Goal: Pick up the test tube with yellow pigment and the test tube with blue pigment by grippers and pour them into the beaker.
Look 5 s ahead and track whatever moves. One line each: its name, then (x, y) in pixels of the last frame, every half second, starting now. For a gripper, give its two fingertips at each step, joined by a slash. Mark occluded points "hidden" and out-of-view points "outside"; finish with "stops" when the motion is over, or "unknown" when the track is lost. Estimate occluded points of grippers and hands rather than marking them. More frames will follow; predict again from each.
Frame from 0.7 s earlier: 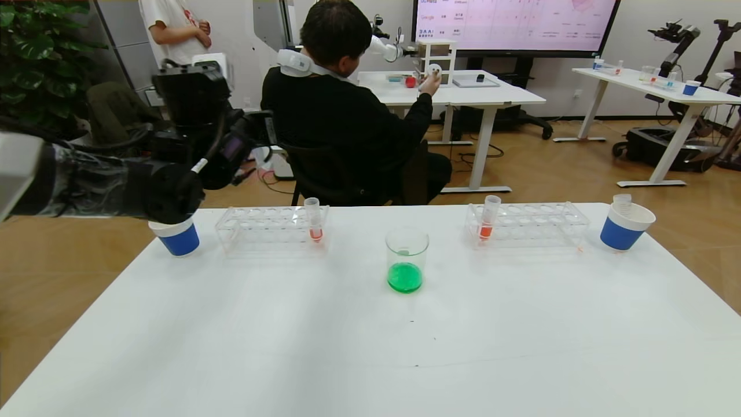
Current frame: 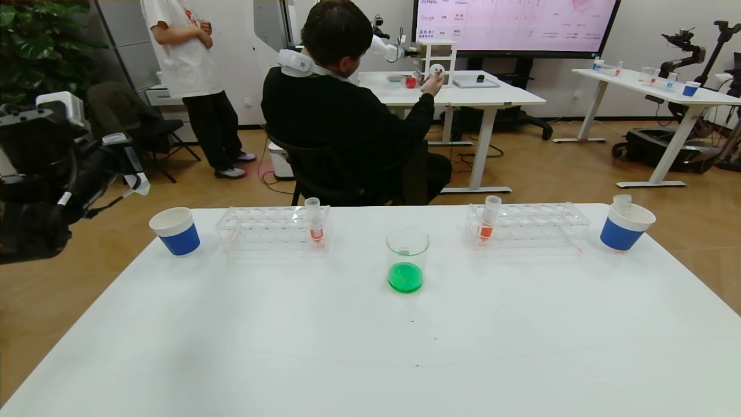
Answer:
empty clear test tube: (128, 163) (141, 174) (153, 185) (170, 208) (178, 226) (178, 226) hidden (178, 226) stops
left gripper: (113, 155)/(134, 152) (127, 167)/(149, 164) (140, 180)/(163, 176) (157, 201)/(181, 196) (163, 210)/(190, 204) (145, 192)/(201, 184) (195, 158)/(252, 151) (124, 126)/(191, 117) (35, 111)/(109, 95) outside outside

